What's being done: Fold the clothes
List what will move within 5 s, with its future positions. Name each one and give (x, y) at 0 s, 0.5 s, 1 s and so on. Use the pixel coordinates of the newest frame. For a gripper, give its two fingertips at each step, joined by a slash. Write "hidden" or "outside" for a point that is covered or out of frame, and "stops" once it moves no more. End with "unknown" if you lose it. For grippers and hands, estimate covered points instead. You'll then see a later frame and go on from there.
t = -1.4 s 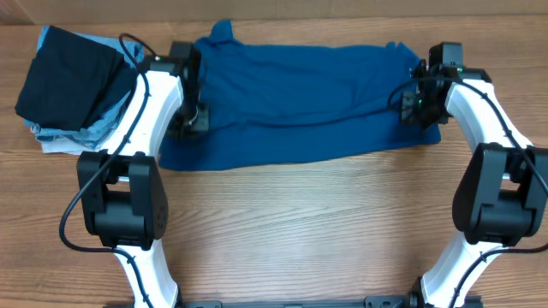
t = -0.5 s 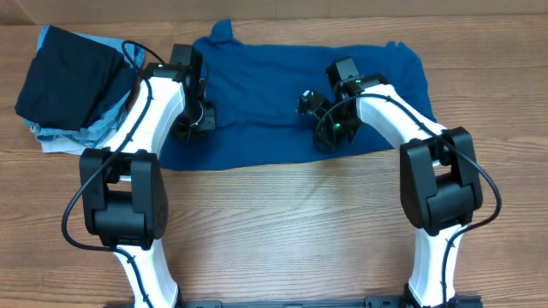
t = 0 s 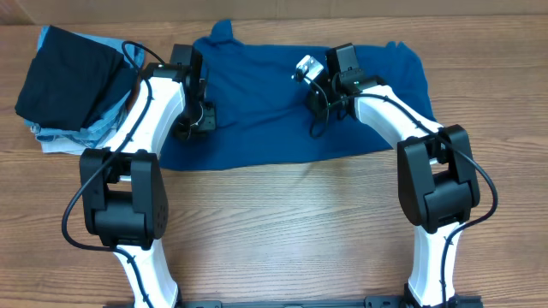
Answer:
robot's left gripper: (199, 135)/(201, 134) (182, 129)/(220, 124) (181, 128)/(219, 124) (202, 110)/(202, 110) (213, 132)/(213, 132) (210, 123)/(210, 123) (202, 107)/(202, 107) (182, 37)/(206, 38) (174, 40)/(219, 40) stops
robot's right gripper: (309, 100)/(309, 100) (356, 45)/(398, 31) stops

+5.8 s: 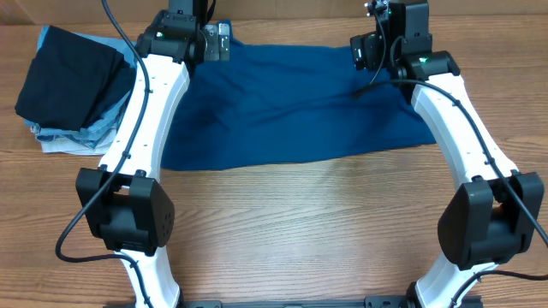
blue shirt: (291, 105) (291, 105) (291, 105) (291, 105) (291, 105) (291, 105) (291, 105) (291, 105) (298, 119) stops
robot's left gripper: (170, 40)/(214, 39) (170, 40)/(214, 39) (176, 32)/(221, 30) (160, 15)/(194, 7) (184, 36)/(219, 31) (198, 65)/(198, 65) (193, 116)/(193, 116) (196, 141)/(196, 141) (193, 158)/(194, 158) (186, 116)/(196, 114) (175, 50)/(218, 40)
robot's right gripper: (358, 45)/(401, 31) (358, 45)/(401, 31) (350, 48)/(391, 33) outside (394, 30)/(430, 28) (420, 51)/(420, 51) (407, 97)/(407, 97) (402, 119)/(402, 119) (415, 156)/(415, 156) (417, 130)/(430, 135) (419, 76)/(444, 87)

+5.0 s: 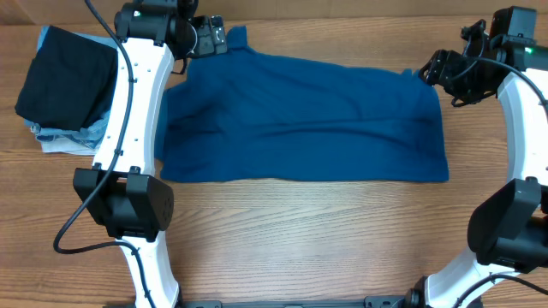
robot's left gripper: (175, 50)/(218, 40) (181, 9)/(225, 14) (207, 17)/(243, 24) (223, 46)/(242, 50) (227, 53)/(236, 54) (229, 66)/(231, 66) (230, 83)/(232, 83) (229, 78)/(233, 78) (226, 18)/(251, 24) (234, 39)/(254, 46) (238, 39)/(251, 44)
robot's right gripper: (419, 76)/(444, 87) (440, 64)/(469, 72) (400, 80)/(423, 79) (414, 70)/(434, 71) (415, 87)/(415, 87) (413, 84)/(413, 84) (422, 82)/(422, 82) (444, 72)/(459, 75) (439, 61)/(459, 66) (434, 54)/(455, 59) (427, 73)/(448, 79)

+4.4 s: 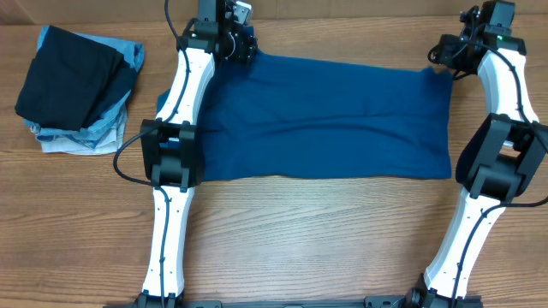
blue shirt: (303, 120) (303, 120) (303, 120) (303, 120) (302, 118) (300, 122) (300, 129) (299, 133) (298, 137) stops
robot's left gripper: (233, 39)/(256, 46) (238, 40)/(250, 44) (238, 39)/(251, 44) (244, 42)/(244, 42) (229, 40)/(229, 40) (212, 53)/(212, 53) (202, 76)/(203, 76) (198, 89)/(198, 89) (203, 121)/(203, 121) (185, 136)/(185, 136) (172, 132)/(197, 132)
robot's right gripper: (435, 54)/(455, 59) (427, 73)/(447, 78) (436, 79)/(456, 86) (443, 76)/(444, 76) (443, 73)/(443, 73) (436, 79)/(436, 80) (442, 80)/(442, 80) (436, 112)/(437, 112) (423, 142)/(423, 142) (437, 168)/(437, 168) (437, 145)/(453, 150)

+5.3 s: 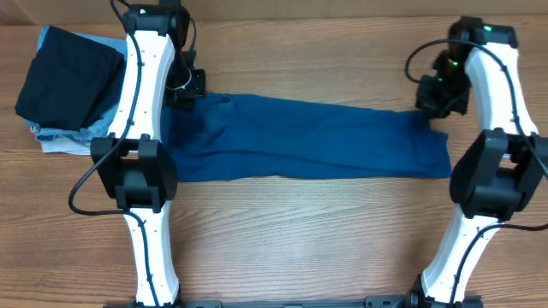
robot's left gripper: (191, 112)/(191, 112) (229, 137)/(229, 137) (202, 123)/(203, 123) (175, 103)/(175, 103) (221, 134)/(221, 134) (170, 122)/(170, 122) (211, 116)/(211, 116) (211, 119)/(213, 119) stops
robot's right gripper: (422, 118)/(423, 118) (403, 129)/(403, 129) (402, 130)/(402, 130) (402, 129)/(402, 129) (402, 128)/(403, 128) (403, 128)/(403, 128) (403, 127)/(403, 127) (433, 114)/(445, 118) (422, 115)/(431, 119) (426, 124)/(426, 124) (456, 132)/(458, 132)

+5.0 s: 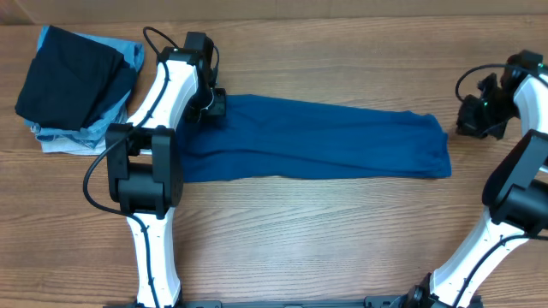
robot's left gripper: (211, 121)/(211, 121) (210, 121)/(212, 121) (210, 121)/(212, 121) (210, 121)/(211, 121) (209, 120)/(211, 120) (209, 119)/(211, 119) (206, 120)/(207, 120) (208, 84)/(208, 84) (225, 113)/(233, 114) (221, 136)/(221, 136) (220, 151)/(222, 151)
robot's right gripper: (456, 132)/(458, 132) (438, 147)/(444, 151) (431, 145)/(431, 145) (455, 140)/(466, 148) (435, 154)/(443, 159) (430, 151)/(430, 151) (442, 162)/(443, 162) (441, 136)/(450, 142) (418, 130)/(429, 135) (420, 135)/(431, 140) (423, 145)/(423, 145)

